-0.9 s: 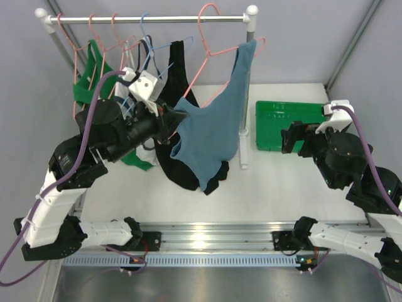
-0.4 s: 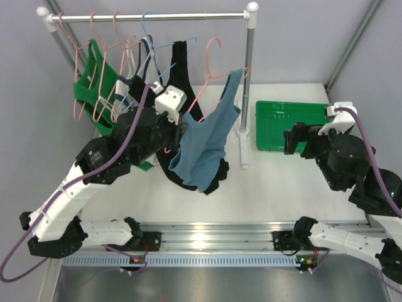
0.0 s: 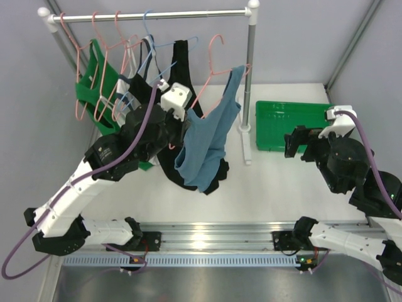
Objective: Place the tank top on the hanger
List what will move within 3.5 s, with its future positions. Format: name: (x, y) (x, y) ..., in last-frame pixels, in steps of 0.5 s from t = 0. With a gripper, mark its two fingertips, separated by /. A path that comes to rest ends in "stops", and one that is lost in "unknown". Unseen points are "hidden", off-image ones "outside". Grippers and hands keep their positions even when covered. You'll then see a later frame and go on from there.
blue tank top: (208, 137) (201, 134) (206, 121) (207, 118) (206, 122) stops
pink hanger: (210, 93) (197, 90) (198, 64) (200, 57) (197, 63) stops
robot's left gripper: (188, 122)/(189, 123) (179, 121)/(180, 121) (184, 95)/(185, 95) (189, 85)/(190, 85) (187, 91)/(191, 92) (181, 89)/(197, 92) (164, 86)/(186, 89) (145, 130)/(166, 135)
robot's right gripper: (286, 134)/(317, 132) (285, 134)/(315, 132) (281, 135)/(312, 132) (278, 135)/(308, 132) (276, 137)/(305, 133) (275, 138)/(304, 135) (273, 139)/(302, 136) (267, 151)/(294, 147)

